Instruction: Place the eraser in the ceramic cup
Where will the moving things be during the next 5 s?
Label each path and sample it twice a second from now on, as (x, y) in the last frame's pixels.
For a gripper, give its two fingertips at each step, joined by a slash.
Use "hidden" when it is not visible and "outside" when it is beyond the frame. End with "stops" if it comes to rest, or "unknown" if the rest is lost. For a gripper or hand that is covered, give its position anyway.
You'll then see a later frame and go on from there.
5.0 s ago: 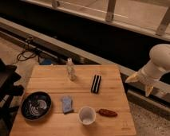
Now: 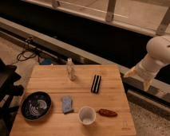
robot's right gripper: (126, 78)/(147, 90) (126, 77)/(146, 89) (126, 76)/(147, 88) (118, 78)/(137, 88) (97, 80)/(115, 87) (93, 78)/(111, 85) (90, 77)/(108, 83) (90, 75)/(107, 81) (89, 75)/(106, 80) (89, 78)/(104, 82) (93, 77)/(108, 80)

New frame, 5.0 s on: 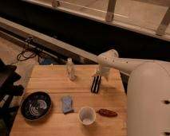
black and white striped eraser: (96, 84) (96, 85) (95, 86) (95, 87) (95, 88) (94, 89) (94, 89) (94, 90) (93, 91) (93, 92) (92, 93)
robot's right gripper: (93, 77)/(108, 80) (90, 77)/(105, 80) (90, 77)/(104, 79) (90, 78)/(104, 81) (91, 82)/(105, 84) (94, 82)/(100, 83) (94, 79)/(95, 79) (91, 77)/(92, 77) (92, 78)/(93, 78) (91, 81)/(92, 81) (92, 86)/(93, 86)

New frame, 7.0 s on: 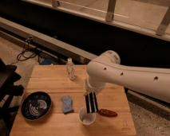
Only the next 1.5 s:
black and white striped eraser: (92, 102) (91, 110) (89, 113) (86, 116)
robot's right gripper: (90, 94)/(92, 93) (89, 100)/(93, 100) (78, 107)/(94, 105) (77, 110)/(93, 108)

